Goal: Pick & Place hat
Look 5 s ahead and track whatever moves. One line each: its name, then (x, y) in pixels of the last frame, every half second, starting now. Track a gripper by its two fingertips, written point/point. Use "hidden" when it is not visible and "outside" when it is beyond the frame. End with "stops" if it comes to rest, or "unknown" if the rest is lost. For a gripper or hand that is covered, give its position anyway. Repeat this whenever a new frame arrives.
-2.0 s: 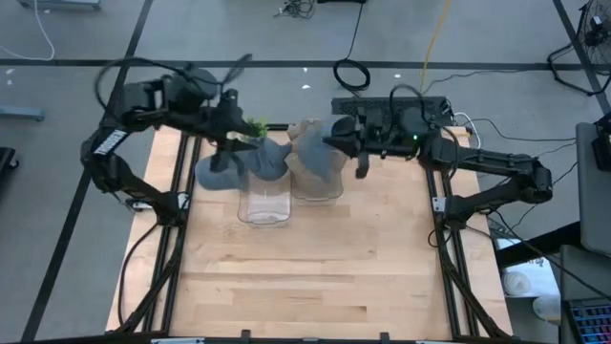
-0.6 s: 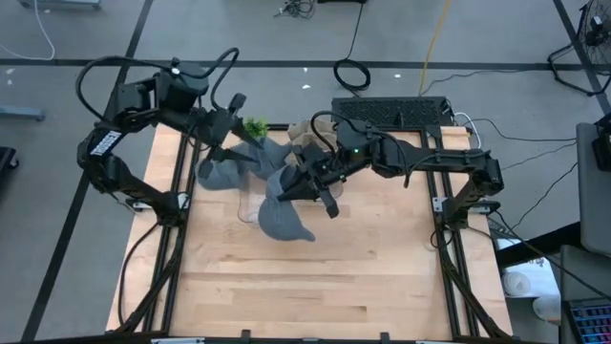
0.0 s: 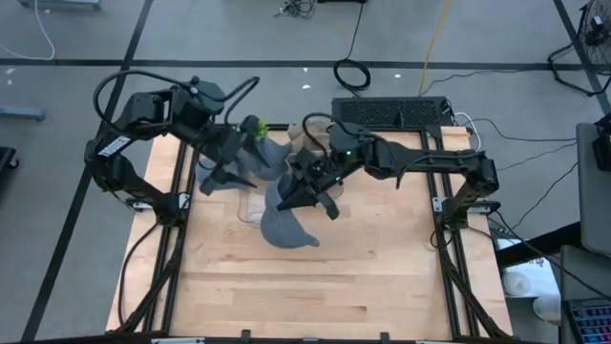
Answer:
blue baseball cap: (284, 217) (279, 220) (273, 223) (271, 221) (266, 205) (270, 166) (259, 149) (251, 143) (255, 146) (278, 153) (291, 154)
robot's left gripper: (267, 168)/(255, 187) (264, 181)/(251, 201) (263, 195)/(249, 213) (257, 202)/(256, 203) (250, 187)/(250, 188) (253, 147)/(253, 148) (244, 125)/(244, 126) (228, 119)/(228, 120) (228, 124)/(228, 125) (260, 131)/(260, 132) (275, 132)/(275, 132)
robot's right gripper: (279, 205)/(279, 205) (265, 217)/(265, 217) (264, 217)/(264, 217) (264, 210)/(264, 210) (281, 182)/(275, 173) (309, 111)/(316, 95) (335, 85)/(348, 73) (325, 105)/(337, 87) (299, 128)/(305, 108) (297, 127)/(303, 109) (297, 144)/(299, 127)

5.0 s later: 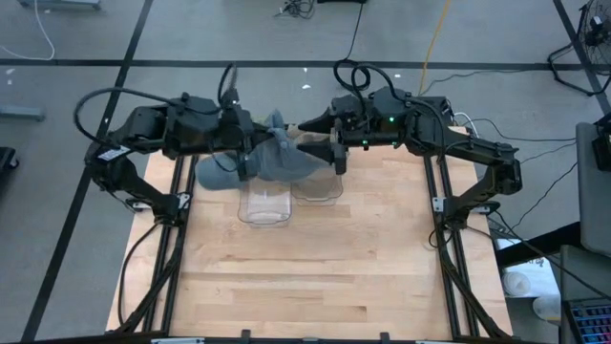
blue baseball cap: (291, 154) (297, 153) (295, 152) (294, 151) (297, 161) (303, 159) (291, 159) (275, 161) (267, 166) (262, 175) (265, 177)
robot's left gripper: (275, 132)/(275, 132) (286, 131)/(286, 131) (287, 128)/(287, 129) (287, 128)/(287, 128) (282, 129)/(283, 134) (236, 122)/(238, 131) (197, 119)/(199, 128) (208, 136)/(210, 144) (216, 146)/(217, 154) (216, 137)/(217, 145) (210, 120)/(213, 128)
robot's right gripper: (297, 144)/(299, 127) (297, 142)/(298, 125) (296, 151)/(297, 136) (295, 153)/(296, 146) (293, 153)/(293, 153) (303, 144)/(303, 144) (292, 142)/(292, 142) (266, 148)/(266, 148) (255, 152)/(255, 152) (248, 174)/(248, 174) (249, 177)/(249, 177)

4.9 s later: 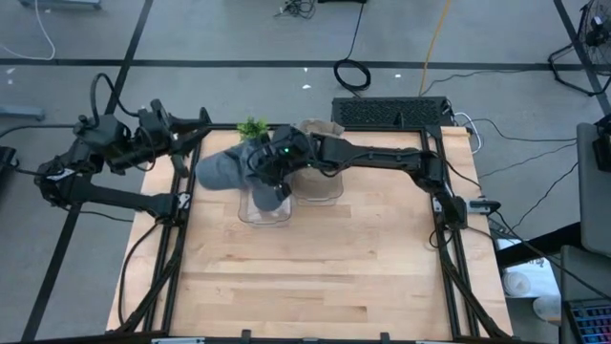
robot's left gripper: (210, 122)/(214, 129) (215, 121)/(219, 128) (218, 123)/(222, 130) (218, 124)/(222, 131) (211, 119)/(215, 126) (195, 137)/(208, 147) (176, 141)/(192, 140) (178, 150)/(197, 149) (190, 143)/(207, 142) (207, 152)/(223, 150) (214, 162)/(229, 159)
robot's right gripper: (248, 174)/(248, 174) (259, 174)/(259, 174) (261, 169)/(260, 163) (261, 169)/(259, 154) (272, 146)/(275, 128) (302, 143)/(308, 124) (310, 148)/(315, 129) (318, 149)/(322, 128) (324, 152)/(327, 130) stops

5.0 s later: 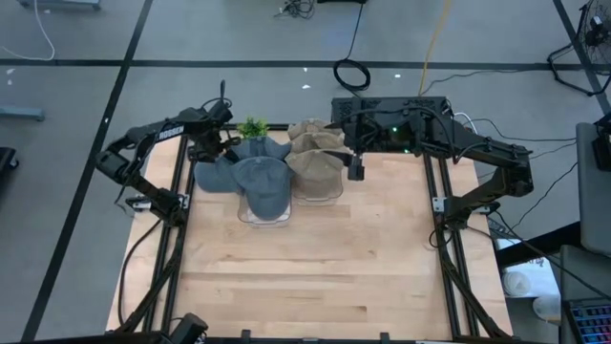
blue baseball cap: (221, 172) (220, 168) (218, 161) (216, 138) (217, 108) (221, 88) (223, 87) (238, 91) (269, 102) (303, 115) (301, 100)
robot's left gripper: (214, 162)/(229, 159) (221, 161)/(221, 161) (213, 150)/(213, 150) (206, 133)/(206, 133) (199, 104)/(199, 104) (202, 84)/(202, 84) (204, 79)/(204, 79) (210, 74)/(210, 74) (251, 84)/(251, 84) (287, 93)/(287, 93) (282, 78)/(282, 78)
robot's right gripper: (324, 151)/(325, 129) (319, 145)/(322, 123) (318, 144)/(321, 122) (318, 143)/(321, 121) (317, 141)/(322, 121) (310, 148)/(315, 128) (311, 148)/(318, 127) (317, 128)/(326, 103) (323, 108)/(333, 89) (326, 109)/(335, 89) (323, 123)/(328, 103)

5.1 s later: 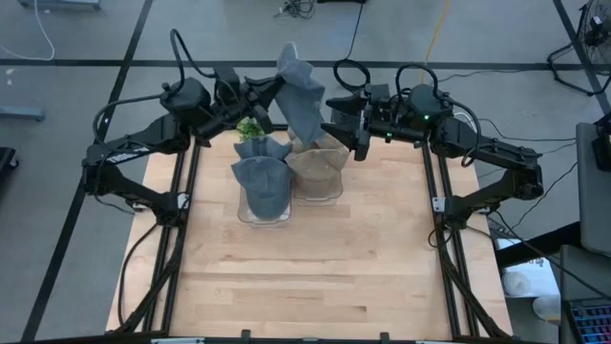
blue baseball cap: (301, 97) (310, 100) (309, 100) (311, 107) (324, 137) (335, 166) (334, 189) (332, 212) (309, 214) (309, 175) (304, 193)
robot's left gripper: (282, 78)/(282, 78) (293, 81)/(293, 81) (292, 80)/(292, 80) (295, 87)/(295, 88) (280, 100)/(281, 106) (242, 84)/(243, 89) (230, 91)/(231, 96) (260, 115)/(261, 121) (282, 141)/(281, 148) (285, 148)/(284, 156) (287, 154)/(284, 166)
robot's right gripper: (322, 123)/(327, 103) (321, 121)/(325, 101) (323, 108)/(324, 107) (326, 107)/(326, 107) (342, 135)/(342, 134) (346, 162)/(346, 162) (329, 174)/(329, 174) (333, 193)/(333, 193) (315, 207)/(315, 207) (315, 179)/(315, 179) (307, 186)/(307, 186)

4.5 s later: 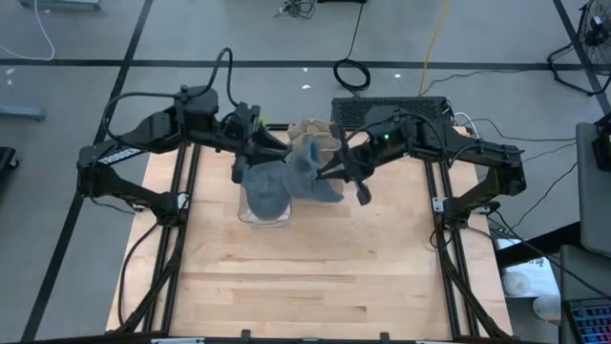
blue baseball cap: (309, 175) (304, 193) (299, 210) (292, 211) (286, 209) (273, 195) (252, 160) (244, 148) (244, 151) (247, 156) (255, 165)
robot's left gripper: (285, 148)/(284, 156) (287, 154)/(284, 166) (291, 178)/(284, 196) (294, 194)/(290, 205) (283, 193)/(283, 193) (273, 173)/(273, 173) (239, 128)/(239, 128) (230, 128)/(231, 129) (231, 130)/(231, 131) (235, 134)/(235, 135) (240, 143)/(240, 144)
robot's right gripper: (315, 179)/(315, 179) (307, 186)/(307, 186) (295, 201)/(295, 201) (296, 201)/(296, 201) (290, 189)/(289, 187) (309, 158)/(310, 136) (340, 129)/(349, 109) (349, 133)/(358, 115) (346, 136)/(355, 120) (346, 135)/(356, 118) (348, 130)/(357, 114)

